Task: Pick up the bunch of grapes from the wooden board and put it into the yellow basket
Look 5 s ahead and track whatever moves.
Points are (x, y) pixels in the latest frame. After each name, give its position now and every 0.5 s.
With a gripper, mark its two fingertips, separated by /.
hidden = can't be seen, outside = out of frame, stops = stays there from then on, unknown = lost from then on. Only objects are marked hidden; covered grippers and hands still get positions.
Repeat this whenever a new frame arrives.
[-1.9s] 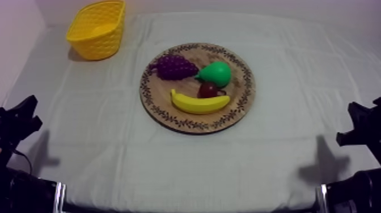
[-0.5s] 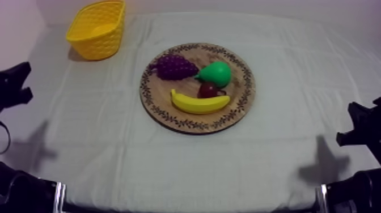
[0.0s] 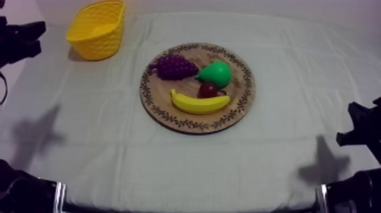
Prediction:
robot's left gripper: (44, 29)/(44, 29) (64, 2)/(64, 2) outside outside outside (148, 16)/(148, 16) (148, 30)/(148, 30) (146, 25)/(154, 48) (146, 30)/(157, 59) (156, 42)/(167, 71) (165, 55)/(175, 80)

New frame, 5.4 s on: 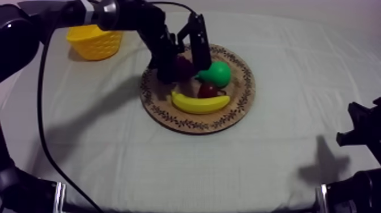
purple bunch of grapes: (174, 67) (176, 68) (177, 68) (174, 65) (163, 59) (151, 50) (107, 13) (71, 16) (79, 8) (86, 11) (92, 17)
robot's left gripper: (169, 59)/(178, 83) (170, 62)/(180, 85) (172, 61)/(180, 82) (169, 58)/(178, 78) (155, 53)/(168, 74) (136, 48)/(156, 67) (92, 18)/(117, 22) (60, 24)/(84, 21) (68, 12)/(91, 9) (83, 12)/(105, 9) (91, 19)/(111, 17)

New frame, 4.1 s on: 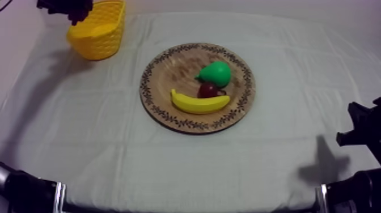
purple bunch of grapes: (81, 6) (87, 12) (93, 18) (98, 26) (102, 34) (100, 36) stops
robot's left gripper: (71, 12)/(94, 9) (85, 12)/(107, 10) (90, 24)/(110, 21) (91, 26)/(110, 24) (90, 26)/(116, 22) (87, 22)/(112, 17) (79, 5)/(100, 0) (69, 19)/(73, 17) (38, 67)/(38, 67) (41, 100)/(41, 100) (43, 111)/(43, 111)

